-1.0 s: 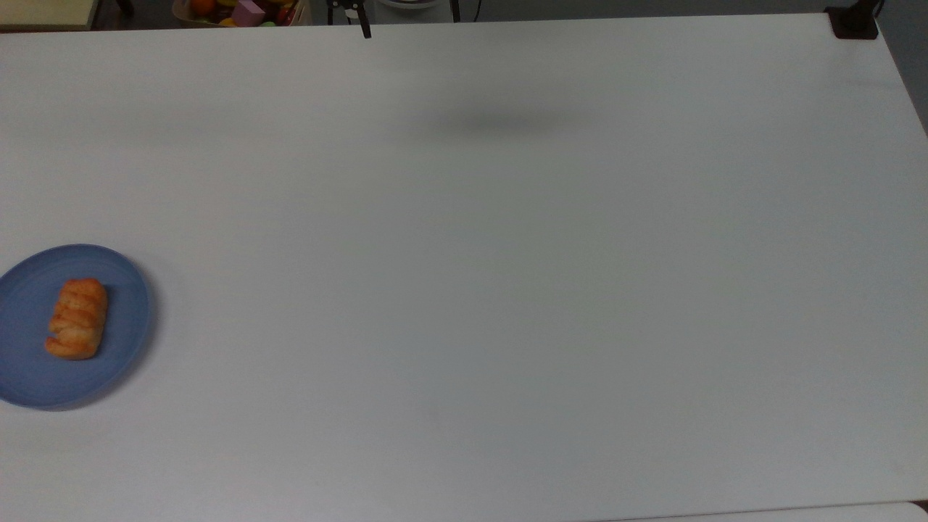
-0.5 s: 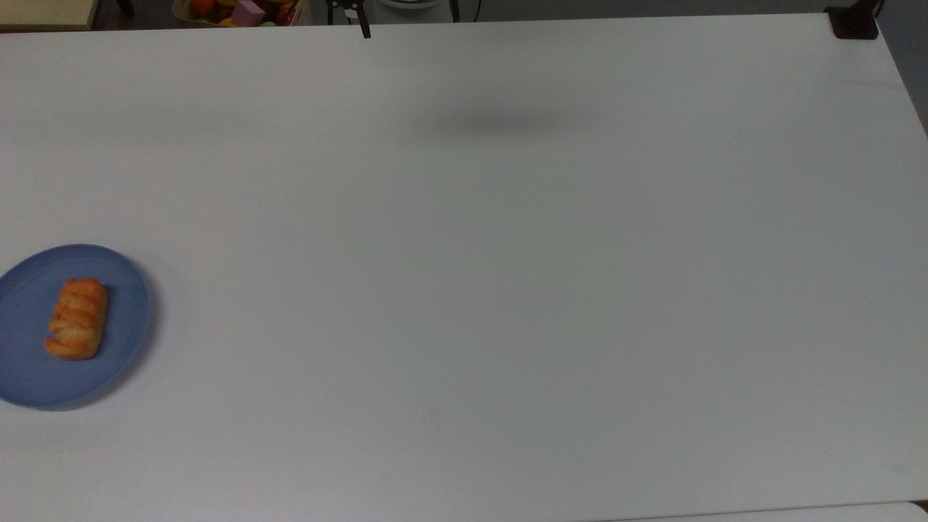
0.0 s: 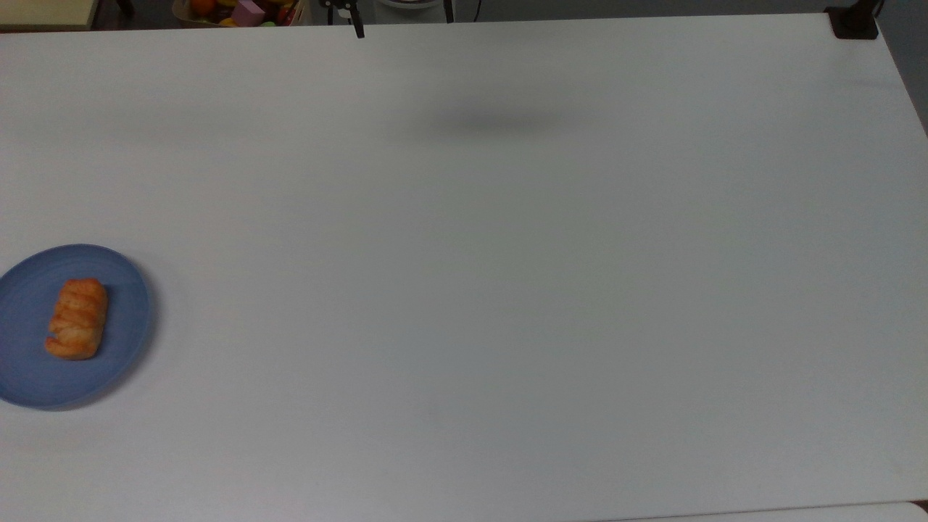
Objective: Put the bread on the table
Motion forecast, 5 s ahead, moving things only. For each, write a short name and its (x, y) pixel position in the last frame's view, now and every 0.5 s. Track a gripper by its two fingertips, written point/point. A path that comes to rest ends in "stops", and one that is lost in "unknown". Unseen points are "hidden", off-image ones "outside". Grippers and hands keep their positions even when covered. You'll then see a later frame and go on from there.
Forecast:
golden bread roll: (77, 319) (77, 319) (77, 319) (77, 319) (77, 319) (77, 319) (77, 319) (76, 319) (73, 320) (46, 286) (128, 167)
gripper: (367, 36)/(451, 24) (345, 40)/(428, 26) (252, 72)/(335, 62) (117, 143)/(198, 145) (34, 212)/(108, 225) (16, 266)/(85, 283) (30, 296)/(97, 314) (46, 313)/(107, 329) (64, 324)/(90, 331) (28, 292)/(59, 300) (111, 169)/(150, 172)

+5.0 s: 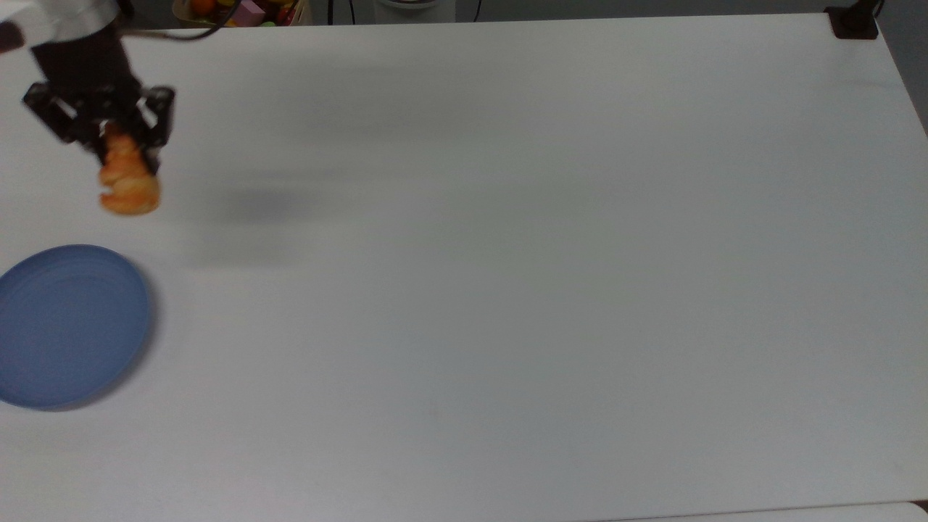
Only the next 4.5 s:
golden bread roll: (126, 168) (249, 96) (336, 74) (384, 98) (396, 130) (405, 147) stops
gripper: (109, 171)/(148, 174) (242, 100)/(280, 96) (335, 86)/(369, 77) (381, 111)/(410, 101) (391, 154)/(420, 147) (406, 174)/(437, 171) (399, 160)/(456, 158) (382, 111)/(451, 114) (371, 17)/(453, 19) outside

